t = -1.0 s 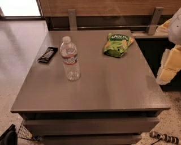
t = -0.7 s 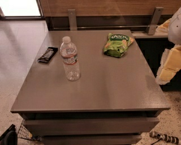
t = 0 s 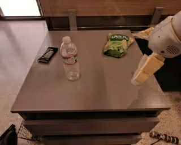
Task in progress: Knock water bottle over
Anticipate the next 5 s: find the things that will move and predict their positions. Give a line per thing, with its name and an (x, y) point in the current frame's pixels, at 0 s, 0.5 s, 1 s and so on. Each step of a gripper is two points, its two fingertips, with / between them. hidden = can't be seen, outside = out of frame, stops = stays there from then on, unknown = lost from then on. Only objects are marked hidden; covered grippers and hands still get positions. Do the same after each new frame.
robot gripper with yellow fingers: (134, 82)/(137, 35) (117, 81)/(122, 40) (100, 79)/(108, 45) (93, 76)/(102, 44) (90, 76)/(100, 43) (82, 74)/(92, 41) (76, 74)/(86, 41) (70, 73)/(79, 42) (65, 70)/(72, 43) (63, 63)/(67, 49) (62, 62)/(66, 50)

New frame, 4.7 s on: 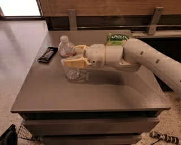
clear plastic water bottle: (69, 59) (68, 59) (70, 58) (74, 55) (77, 56) (80, 58) (83, 60) (84, 65) (82, 71) (79, 74) (79, 75)
robot gripper with yellow fingers: (62, 62)/(66, 50) (62, 62)/(66, 51) (63, 61)/(67, 49) (66, 58)/(69, 48) (69, 59)/(72, 49) (73, 62)/(75, 51) (76, 64)/(78, 54) (76, 71)/(78, 60) (76, 77)/(77, 67) (74, 82)/(75, 72) (73, 83)/(75, 72)

